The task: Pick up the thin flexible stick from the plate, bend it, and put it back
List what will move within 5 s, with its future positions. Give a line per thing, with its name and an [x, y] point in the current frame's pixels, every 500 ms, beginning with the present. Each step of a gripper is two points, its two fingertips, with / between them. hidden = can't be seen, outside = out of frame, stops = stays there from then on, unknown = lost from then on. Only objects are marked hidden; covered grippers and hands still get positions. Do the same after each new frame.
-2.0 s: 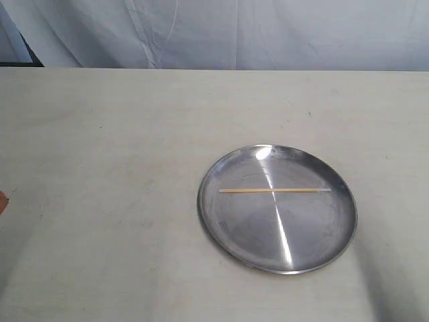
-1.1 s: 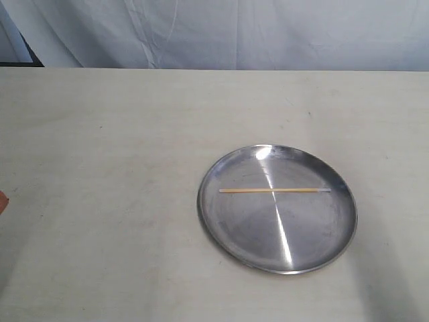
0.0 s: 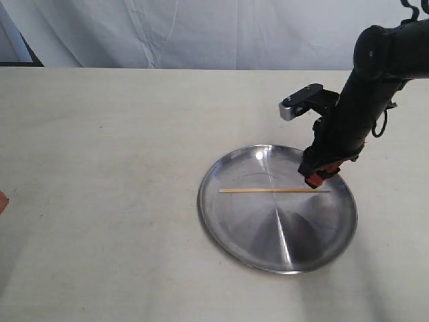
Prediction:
thin yellow flexible stick: [275, 191] [275, 191] [275, 188] [276, 182] [278, 175] [282, 176] [262, 217] [212, 244] [171, 244] [137, 213] [140, 172]
robot's left gripper: outside/[7, 189] outside/[7, 189] outside/[7, 189] outside/[7, 189] outside/[7, 189] outside/[7, 191] outside/[2, 189] [1, 179]/[2, 177] outside [38, 147]/[38, 140] [66, 138]/[71, 113]
robot's right gripper: [304, 187]/[321, 171] [293, 194]/[301, 174] [299, 209]/[304, 195] [299, 208]/[300, 206] [303, 194]/[305, 193] [299, 207]/[300, 206] [286, 239]/[288, 237] [234, 304]/[235, 301] [208, 308]/[209, 305] [170, 289]/[171, 286] [154, 233]/[156, 231]

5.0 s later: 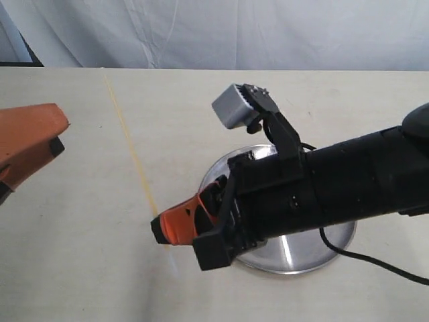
thin yellow flexible stick: [140, 172] [54, 213] [50, 225] [46, 184] [42, 144] [47, 153] [49, 157] [50, 158] [49, 158] [44, 145] [45, 126]
robot's left gripper: [66, 138]/[71, 113] [80, 144]/[87, 130] [87, 139]/[88, 139] [83, 137]/[90, 134] [85, 133]/[86, 133] [86, 137]/[86, 137] [88, 140]/[89, 140] [91, 142]/[91, 142] [91, 142]/[92, 141] [88, 137]/[91, 136] [93, 151]/[94, 151]
robot's right gripper: [154, 233]/[156, 231] [83, 279]/[86, 276] [71, 304]/[73, 301] [85, 246]/[87, 244] [64, 224]/[66, 222] [51, 233]/[51, 233] [64, 241]/[91, 216] [57, 245]/[89, 225] [43, 259]/[47, 256] [53, 231]/[57, 228] [37, 202]/[41, 200]

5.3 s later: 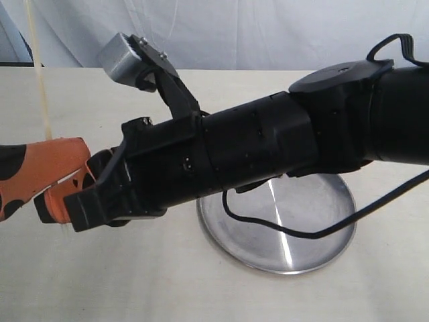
thin yellow flexible stick: [46, 115] [44, 112] [49, 117] [37, 136] [33, 145] [42, 177] [51, 210] [54, 204] [61, 194] [65, 180] [69, 164]
robot's left gripper: [92, 151]/[93, 151] [91, 141]/[92, 141] [93, 145]/[95, 145] [94, 145]/[96, 145] [97, 154]/[98, 155] [91, 142]/[94, 142] [74, 123]/[86, 119] [71, 106]/[72, 106] [73, 99]/[74, 98] [52, 103]/[80, 102] [55, 111]/[82, 110]
robot's right gripper: [34, 206]/[38, 204] [31, 207]/[35, 205] [38, 220]/[42, 218] [31, 245]/[35, 243] [29, 249]/[33, 246] [45, 256]/[49, 253] [73, 288]/[76, 284] [66, 303]/[68, 298] [90, 264]/[93, 260] [113, 250]/[115, 247] [114, 238]/[117, 235]

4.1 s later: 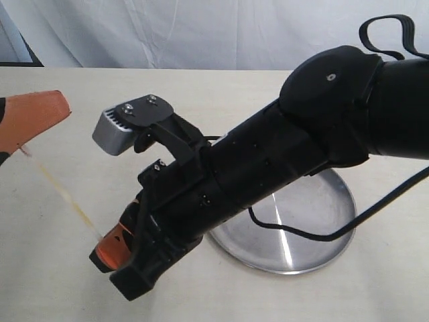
thin yellow flexible stick: [62, 192] [66, 177] [70, 161] [72, 151] [70, 157] [70, 142] [74, 144] [69, 157] [63, 170] [50, 192] [48, 200]
robot's left gripper: [70, 103]/[74, 102] [52, 105]/[80, 105] [57, 116]/[84, 115] [83, 126]/[91, 125] [89, 131]/[92, 132] [92, 121]/[94, 121] [98, 128]/[100, 128] [97, 138]/[99, 138] [96, 125]/[98, 125] [82, 107]/[87, 105] [83, 112]/[84, 112]
robot's right gripper: [93, 263]/[96, 260] [120, 248]/[123, 245] [110, 230]/[113, 227] [81, 240]/[84, 237] [78, 251]/[81, 247] [59, 234]/[114, 187] [80, 194]/[85, 191] [67, 208]/[71, 205] [70, 209]/[74, 206] [54, 275]/[57, 270] [47, 263]/[50, 258]

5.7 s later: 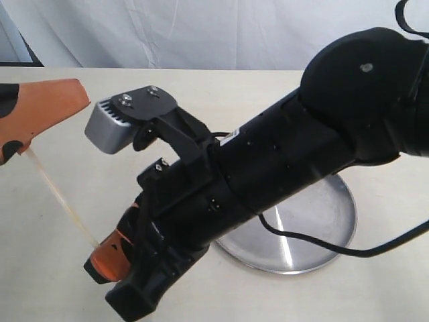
thin yellow flexible stick: [60, 197] [63, 184] [66, 183] [70, 196] [76, 174] [70, 161] [64, 148] [61, 139] [58, 131] [57, 126] [58, 131]
robot's left gripper: [75, 100]/[93, 90] [76, 98]/[82, 95] [80, 97]/[82, 96] [85, 118]/[86, 118] [81, 98]/[90, 92] [93, 112]/[103, 98] [96, 113]/[103, 103] [102, 123]/[103, 123] [98, 118]/[106, 111] [100, 125]/[101, 124] [98, 115]/[98, 114]
robot's right gripper: [88, 273]/[91, 269] [96, 268]/[98, 264] [93, 241]/[96, 237] [80, 242]/[83, 238] [89, 225]/[92, 221] [79, 199]/[83, 196] [65, 197]/[69, 194] [56, 202]/[60, 199] [54, 174]/[58, 171] [42, 183]/[47, 181] [32, 244]/[74, 207]

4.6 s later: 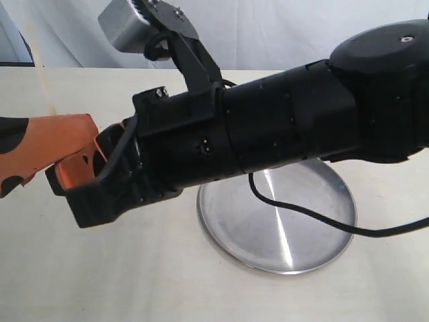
thin yellow flexible stick: [58, 127] [59, 131] [59, 135] [58, 128] [58, 125] [60, 126] [58, 131] [125, 134] [218, 135] [281, 145] [282, 190]
robot's left gripper: [100, 125]/[101, 124] [97, 114]/[98, 113] [99, 129]/[100, 129] [95, 115]/[97, 115] [99, 121]/[100, 121] [99, 121]/[100, 121] [96, 123]/[97, 123] [76, 116]/[103, 113] [64, 119]/[97, 121] [62, 119]/[96, 123] [59, 118]/[94, 123]
robot's right gripper: [46, 187]/[50, 185] [37, 244]/[73, 211] [49, 249]/[52, 246] [55, 238]/[59, 234] [62, 244]/[65, 241] [77, 219]/[80, 217] [83, 210]/[86, 208] [116, 202]/[119, 200] [223, 193]/[226, 192] [289, 196]/[291, 195] [295, 233]/[297, 232]

